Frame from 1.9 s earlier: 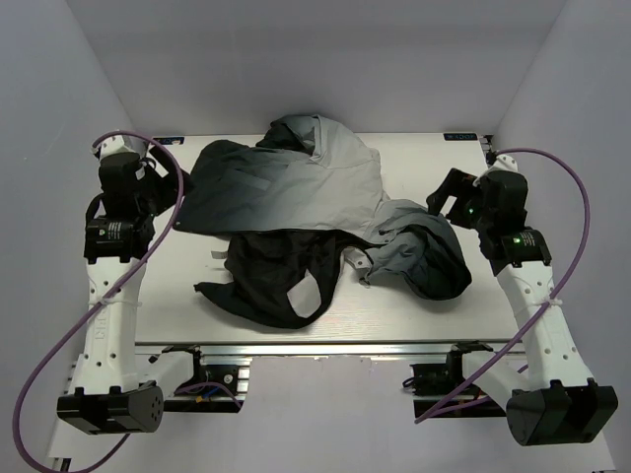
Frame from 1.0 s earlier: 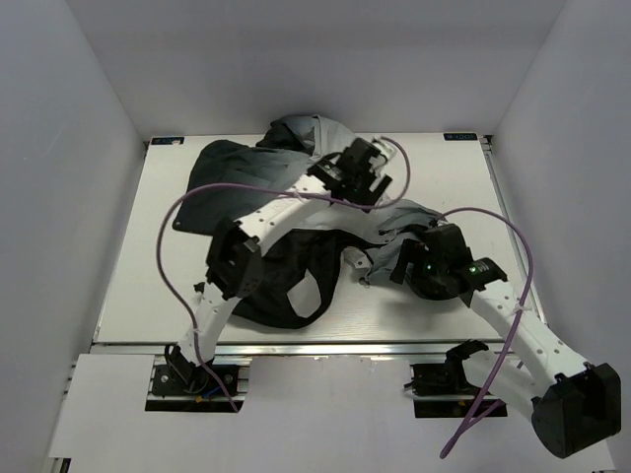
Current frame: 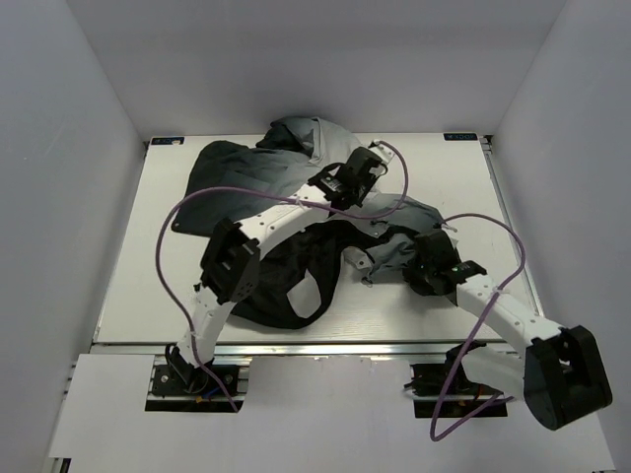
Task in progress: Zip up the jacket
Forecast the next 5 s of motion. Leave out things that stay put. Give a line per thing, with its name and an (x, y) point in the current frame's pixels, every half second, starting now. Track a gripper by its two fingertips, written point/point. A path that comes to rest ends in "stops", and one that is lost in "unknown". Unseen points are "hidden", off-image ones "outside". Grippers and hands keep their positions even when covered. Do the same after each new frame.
grey and black hooded jacket: (314, 223) (323, 212) (359, 208) (378, 216) (348, 243) (351, 246) (344, 225) (318, 206) stops
left gripper: (360, 199)/(364, 195) (331, 167)/(335, 161) (317, 111)/(320, 106) (314, 90)/(313, 80) (301, 144)/(291, 118) (322, 228)/(316, 195) (303, 216)/(302, 205) (269, 198)/(268, 192) (279, 209)/(266, 179) (279, 223)/(263, 189) (278, 225)/(262, 191)
right gripper: (410, 274)/(415, 278) (432, 186)/(435, 191) (462, 107)/(465, 113) (447, 75)/(453, 82) (374, 145)/(391, 153) (390, 225)/(412, 231) (388, 215)/(397, 219) (364, 195)/(384, 199) (359, 259)/(381, 273) (360, 277)/(379, 297) (354, 285)/(371, 306)

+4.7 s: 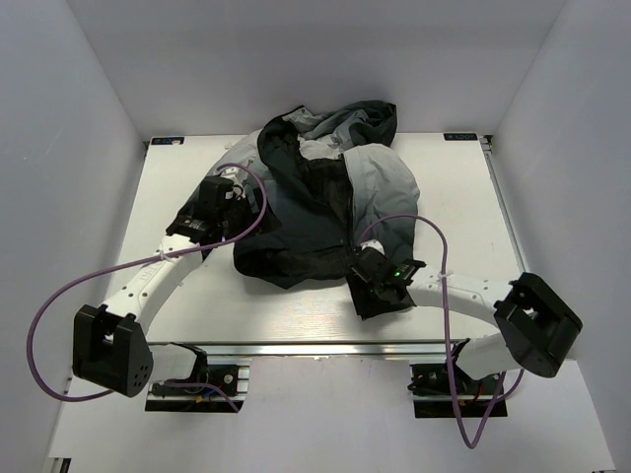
left gripper: (278, 225)/(262, 191) (277, 225)/(262, 191) (277, 225)/(262, 191) (278, 225)/(264, 192) (282, 225)/(268, 192) (287, 225)/(273, 190) (315, 224)/(309, 196) (332, 235)/(340, 220) (333, 241)/(346, 233) (340, 238)/(349, 233) (345, 236)/(350, 232)
right gripper: (355, 283)/(373, 304) (354, 286)/(369, 308) (356, 288)/(369, 310) (360, 288)/(370, 310) (361, 288)/(367, 308) (365, 288)/(369, 304) (384, 272)/(386, 278) (405, 263)/(407, 269) (411, 272)/(413, 277) stops

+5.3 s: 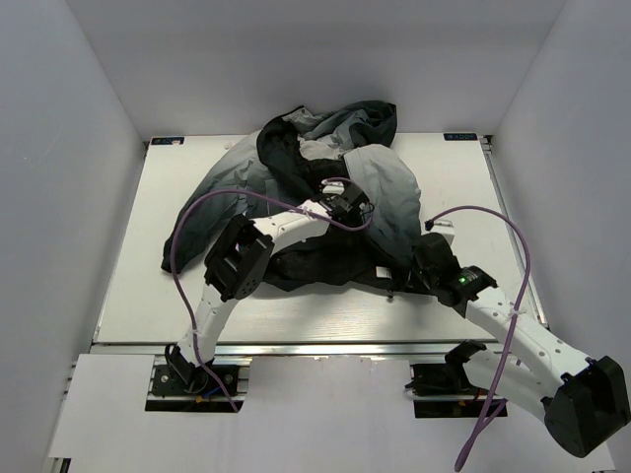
grey and black hooded jacket: (311, 204) (311, 204) (311, 207) (309, 213) stops
left gripper: (346, 234)/(350, 231) (334, 228)/(337, 224) (326, 262)/(329, 258) (331, 295)/(335, 286) (340, 305)/(346, 287) (335, 306)/(344, 293) (331, 308)/(342, 300) (336, 305)/(347, 291) (334, 306)/(344, 292) (332, 303)/(337, 298) (338, 287)/(342, 284)
right gripper: (411, 274)/(413, 280) (410, 273)/(412, 279) (398, 273)/(400, 279) (391, 273)/(393, 279) (391, 273)/(393, 279) (391, 274)/(393, 280) (391, 275)/(393, 281) (391, 275)/(393, 281) (391, 275)/(393, 281) (392, 275)/(394, 281) (385, 276)/(387, 282)

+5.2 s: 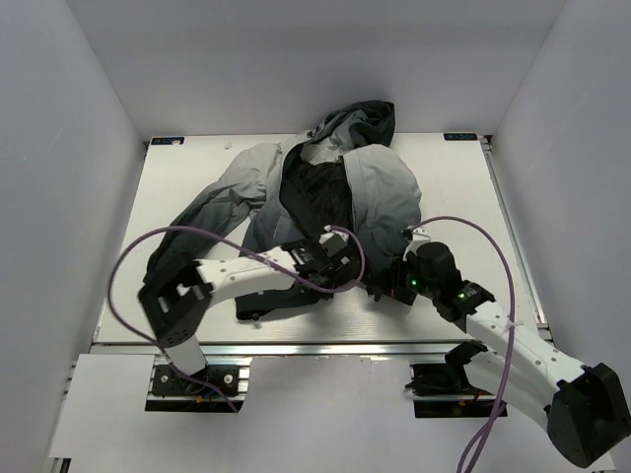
left gripper: (341, 281)/(344, 277) (308, 237)/(310, 233) (335, 267)/(338, 263) (300, 319)/(307, 313) (293, 306)/(307, 285) (298, 239)/(310, 210) (301, 202)/(313, 193) (306, 182)/(310, 179) (339, 172)/(342, 164) (344, 227)/(352, 192) (346, 300)/(362, 279)
right gripper: (382, 277)/(384, 283) (359, 257)/(360, 262) (357, 253)/(358, 258) (371, 279)/(374, 283) (367, 284)/(370, 288) (375, 284)/(378, 288) (376, 283)/(379, 287) (379, 284)/(382, 288) (386, 289)/(389, 293) (392, 290)/(395, 294) (393, 290)/(396, 294)

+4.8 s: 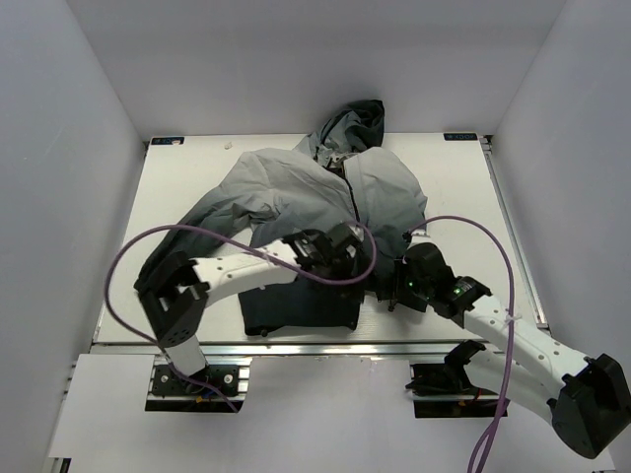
left gripper: (347, 294)/(362, 270) (344, 314)/(361, 301) (342, 323)/(358, 317) (341, 321)/(354, 319) (344, 316)/(349, 315) (345, 310)/(349, 308) (339, 260)/(341, 256) (353, 256)/(354, 252) (352, 250)/(352, 246) stops
right gripper: (393, 290)/(396, 294) (393, 290)/(396, 295) (393, 291)/(395, 296) (394, 292)/(396, 297) (395, 292)/(397, 297) (394, 291)/(396, 296) (380, 277)/(380, 282) (368, 261)/(368, 266) stops

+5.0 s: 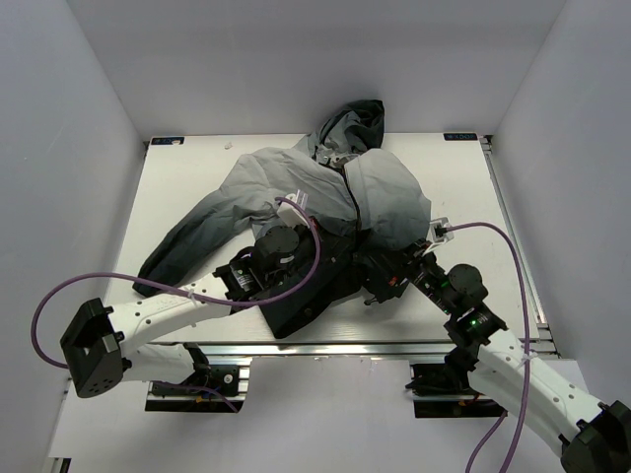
left gripper: (351, 247)/(351, 243) (352, 247)/(352, 243) (353, 247)/(353, 243) (355, 249)/(355, 246) (356, 250)/(356, 246) (358, 249)/(358, 245) (359, 250)/(359, 246) (357, 252)/(357, 248) (334, 266)/(330, 256) (335, 277)/(332, 263) (333, 282)/(330, 267)
right gripper: (365, 258)/(365, 263) (365, 257)/(365, 262) (365, 255)/(365, 260) (365, 254)/(365, 259) (365, 255)/(365, 260) (365, 254)/(365, 259) (366, 255)/(366, 260) (366, 255)/(366, 260) (377, 292)/(379, 299) (363, 311)/(363, 330) (359, 305)/(363, 326)

